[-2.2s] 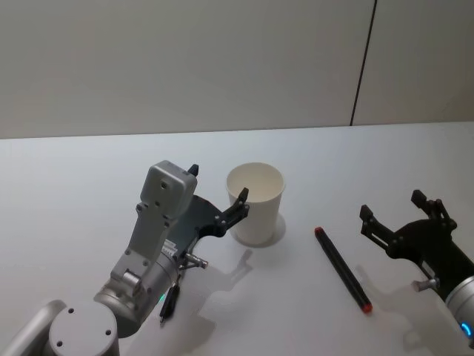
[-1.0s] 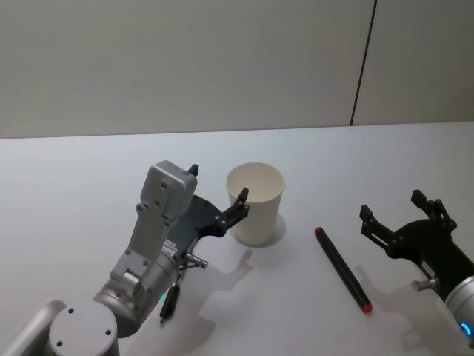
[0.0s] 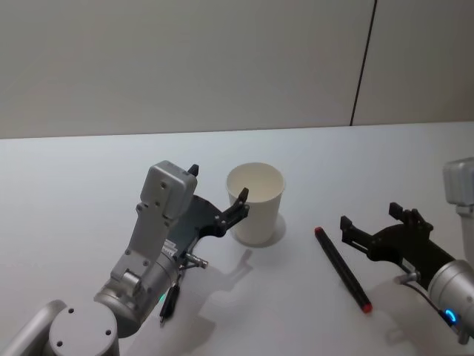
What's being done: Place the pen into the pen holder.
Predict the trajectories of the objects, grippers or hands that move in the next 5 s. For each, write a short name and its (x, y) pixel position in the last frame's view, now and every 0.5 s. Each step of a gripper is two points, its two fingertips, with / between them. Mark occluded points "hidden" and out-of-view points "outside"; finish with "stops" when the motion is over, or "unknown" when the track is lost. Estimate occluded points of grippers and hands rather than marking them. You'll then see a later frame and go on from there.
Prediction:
black marker with red ends: (343, 270) (343, 270) (343, 270) (343, 270) (343, 270) (339, 271) (335, 269) (337, 249) (334, 220) (327, 187) (315, 154)
robot's right gripper: (343, 224)/(390, 210) (334, 236)/(380, 221) (324, 240)/(370, 225) (310, 244)/(354, 231) (302, 245)/(336, 235) (307, 242)/(321, 238) (311, 239)/(318, 237) (313, 219)/(321, 216) (311, 186)/(319, 183) (303, 151)/(312, 147) (289, 117)/(298, 111)

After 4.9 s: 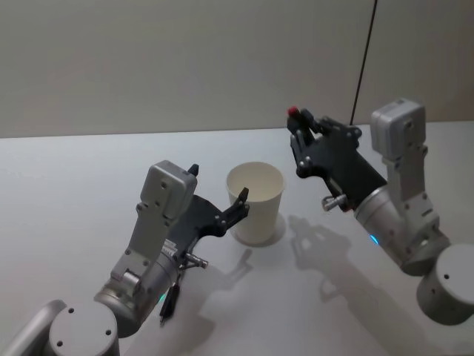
black marker with red ends: (319, 160) (298, 130) (270, 109) (253, 114) (242, 123) (236, 189) (234, 196) stops
robot's right gripper: (292, 122)/(300, 117) (269, 88)/(277, 82) (237, 74)/(245, 67) (222, 83)/(229, 76) (211, 93)/(218, 86) (199, 102)/(218, 83) (190, 112)/(226, 76) (192, 111)/(230, 73) (212, 101)/(255, 66) (254, 98)/(303, 69) (320, 119)/(376, 98)

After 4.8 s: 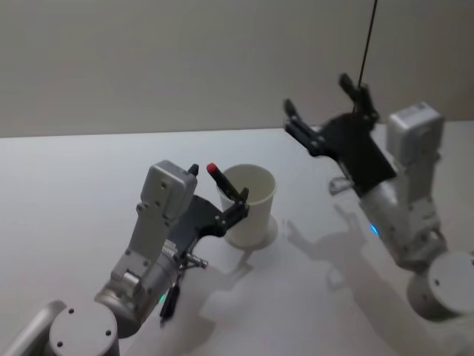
robot's left gripper: (195, 171)/(242, 195) (195, 171)/(242, 195) (195, 171)/(242, 195) (187, 175)/(234, 198) (168, 195)/(215, 215) (156, 222)/(202, 239) (154, 249)/(200, 266) (150, 267)/(196, 284) (146, 279)/(191, 296) (152, 286)/(184, 299) (153, 287)/(180, 298)
robot's right gripper: (293, 107)/(347, 83) (354, 134)/(413, 117) (377, 145)/(438, 131) (384, 149)/(446, 136) stops

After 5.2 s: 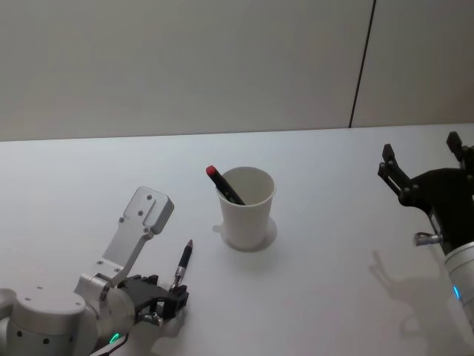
black and silver ballpoint pen: (177, 281) (173, 280) (169, 278) (161, 257) (152, 230) (146, 204) (144, 179) (162, 169) (192, 163) (211, 149) (221, 144)
robot's left gripper: (152, 287)/(177, 297) (150, 286)/(170, 295) (154, 288)/(163, 293) (155, 281)/(164, 285) (147, 252)/(156, 256) (124, 214)/(134, 217) (119, 187)/(130, 190) (147, 187)/(156, 191) (179, 184)/(188, 189) (194, 169)/(203, 174) (207, 164)/(214, 169)

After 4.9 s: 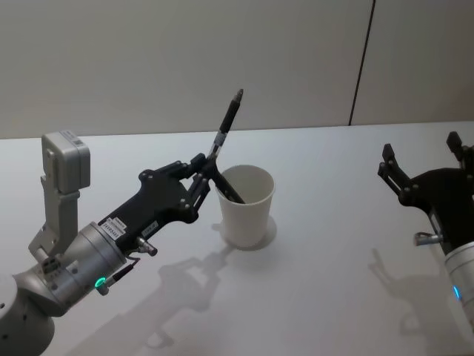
black and silver ballpoint pen: (218, 143) (236, 149) (241, 155) (246, 162) (249, 165) stops
robot's left gripper: (204, 163)/(212, 168) (219, 171)/(225, 177) (227, 181)/(233, 189) (229, 184)/(235, 192) stops
robot's right gripper: (387, 151)/(449, 138) (387, 151)/(449, 138) (387, 151)/(449, 138) (380, 152)/(441, 137) (358, 158)/(414, 138) (336, 165)/(386, 141) (323, 164)/(364, 140) (304, 156)/(336, 137) (276, 154)/(302, 139) (248, 155)/(272, 140) (234, 151)/(254, 139)

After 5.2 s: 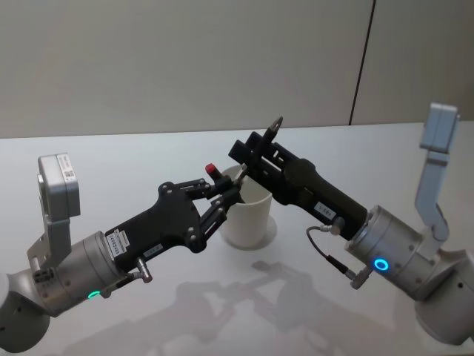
black and silver ballpoint pen: (249, 165) (248, 166) (247, 165) (247, 164) (247, 164) (248, 164) (261, 159) (278, 152) (289, 144) (291, 138) (276, 143)
robot's left gripper: (230, 185)/(236, 194) (230, 186)/(236, 194) (230, 185)/(236, 194) (229, 183)/(239, 196) (224, 172)/(248, 206) (220, 168)/(250, 211) stops
robot's right gripper: (234, 149)/(249, 140) (241, 146)/(245, 143) (240, 144)/(244, 141) (240, 141)/(244, 139) (240, 141)/(244, 138) (241, 141)/(245, 139) (248, 140)/(252, 137) (265, 133)/(271, 130) (288, 120)/(295, 117) (279, 119)/(286, 115) (258, 126)/(265, 122)

